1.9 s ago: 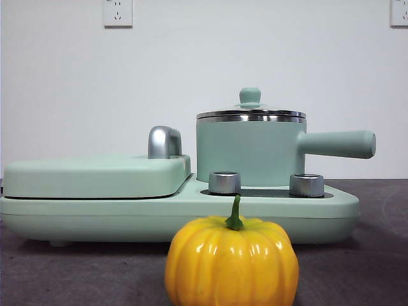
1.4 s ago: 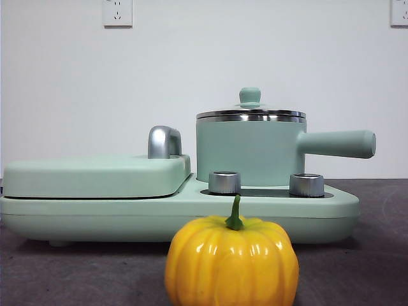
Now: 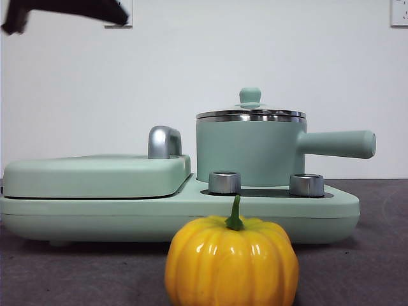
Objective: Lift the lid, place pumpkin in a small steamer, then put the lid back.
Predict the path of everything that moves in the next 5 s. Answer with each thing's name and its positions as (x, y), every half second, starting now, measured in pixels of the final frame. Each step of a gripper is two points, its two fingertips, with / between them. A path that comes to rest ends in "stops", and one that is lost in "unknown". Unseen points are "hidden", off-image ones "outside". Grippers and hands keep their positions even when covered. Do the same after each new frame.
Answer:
glass lid with green knob: (251, 108) (251, 108) (251, 108) (251, 108) (251, 108) (251, 108) (251, 108) (250, 106) (224, 79) (172, 59) (116, 56)
left gripper: (124, 24)/(127, 17) (132, 20)/(137, 7) (133, 31)/(146, 0) (155, 44)/(185, 14) (188, 68)/(230, 43) (221, 92)/(260, 80) (237, 105)/(264, 100) (240, 102)/(259, 99) (214, 71)/(233, 68) (163, 48)/(182, 45) (109, 44)/(127, 43)

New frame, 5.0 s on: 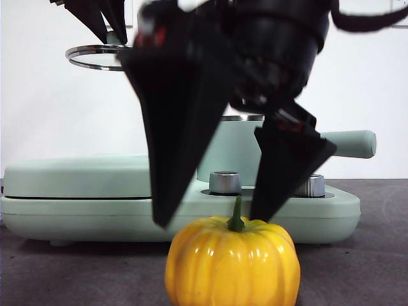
glass lid with green knob: (114, 55) (115, 55) (115, 55) (115, 55) (115, 55) (115, 55) (114, 56) (114, 56) (152, 52) (219, 59) (259, 86)
yellow toy pumpkin: (231, 262) (231, 262) (228, 199) (231, 92) (246, 115) hidden hidden hidden hidden hidden hidden
left gripper: (106, 44)/(125, 43) (106, 44)/(126, 44) (106, 44)/(126, 44) (106, 44)/(126, 44) (106, 44)/(126, 44) (106, 44)/(126, 44) (106, 44)/(125, 44) (106, 44)/(125, 44) (141, 39)/(161, 38) (206, 45)/(227, 43) (248, 77)/(268, 73)
right gripper: (161, 225)/(256, 224) (179, 281)/(265, 257) (184, 224)/(267, 204) (197, 93)/(268, 99) (222, 118)/(270, 120) (221, 147)/(266, 147) (219, 151)/(267, 151) (218, 131)/(269, 132) outside outside outside

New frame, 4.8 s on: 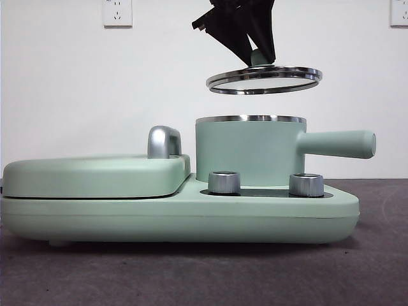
glass lid with green knob: (264, 77) (252, 102) (251, 105) stops
left gripper: (252, 67)/(272, 62) (242, 94)/(261, 92) (241, 99)/(260, 96) (235, 94)/(259, 87) (207, 52)/(253, 25) outside outside outside outside outside outside

